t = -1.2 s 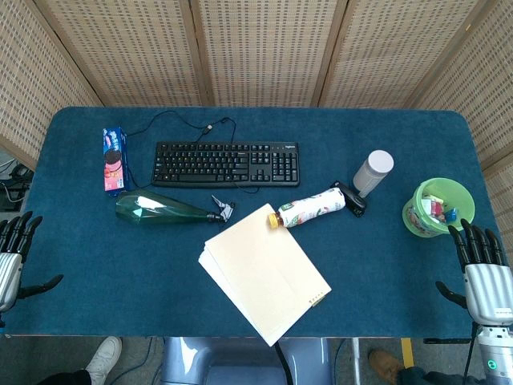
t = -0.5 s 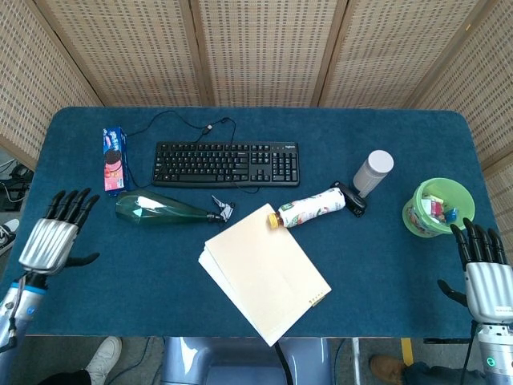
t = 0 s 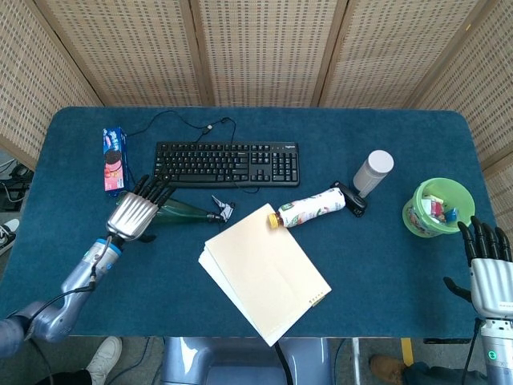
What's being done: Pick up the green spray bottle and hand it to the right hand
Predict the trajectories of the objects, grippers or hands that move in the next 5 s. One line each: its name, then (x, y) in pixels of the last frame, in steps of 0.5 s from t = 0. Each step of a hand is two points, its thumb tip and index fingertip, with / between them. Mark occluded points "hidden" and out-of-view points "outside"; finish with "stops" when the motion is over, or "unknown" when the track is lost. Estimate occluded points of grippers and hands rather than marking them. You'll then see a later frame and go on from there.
green spray bottle: (167, 209) (167, 209) (166, 210) (171, 204) (199, 196) (233, 189) (259, 187) (268, 189) stops
left robot hand: (155, 237)/(175, 188) (180, 230)/(200, 188) (175, 229)/(189, 196) (180, 222)/(183, 190) (208, 212)/(199, 173) (243, 206)/(226, 161) (270, 206)/(253, 161) (280, 208)/(263, 163) stops
right robot hand: (445, 278)/(459, 223) (444, 278)/(459, 222) (446, 277)/(462, 221) (440, 277)/(458, 221) (410, 272)/(424, 213) (369, 262)/(375, 201) (329, 252)/(328, 194) (298, 251)/(304, 196) (274, 248)/(284, 197) (259, 247)/(276, 204) (260, 245)/(276, 204)

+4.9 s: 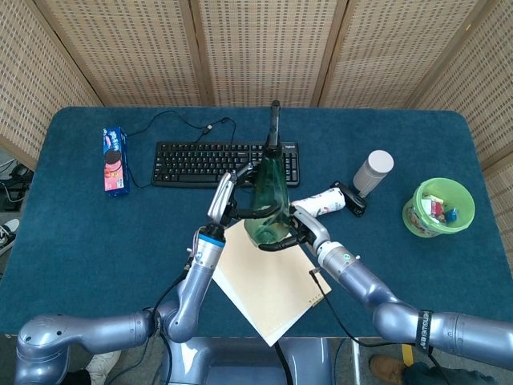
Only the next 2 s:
green spray bottle: (269, 186) (273, 184) (286, 177) (290, 179) (271, 207)
left robot hand: (280, 206)/(261, 164) (283, 210)/(266, 153) (260, 205)/(239, 138) (165, 211)/(139, 148) (92, 234)/(57, 176)
right robot hand: (259, 246)/(275, 205) (262, 241)/(278, 204) (271, 234)/(287, 200) (280, 235)/(294, 199) (273, 251)/(281, 210)

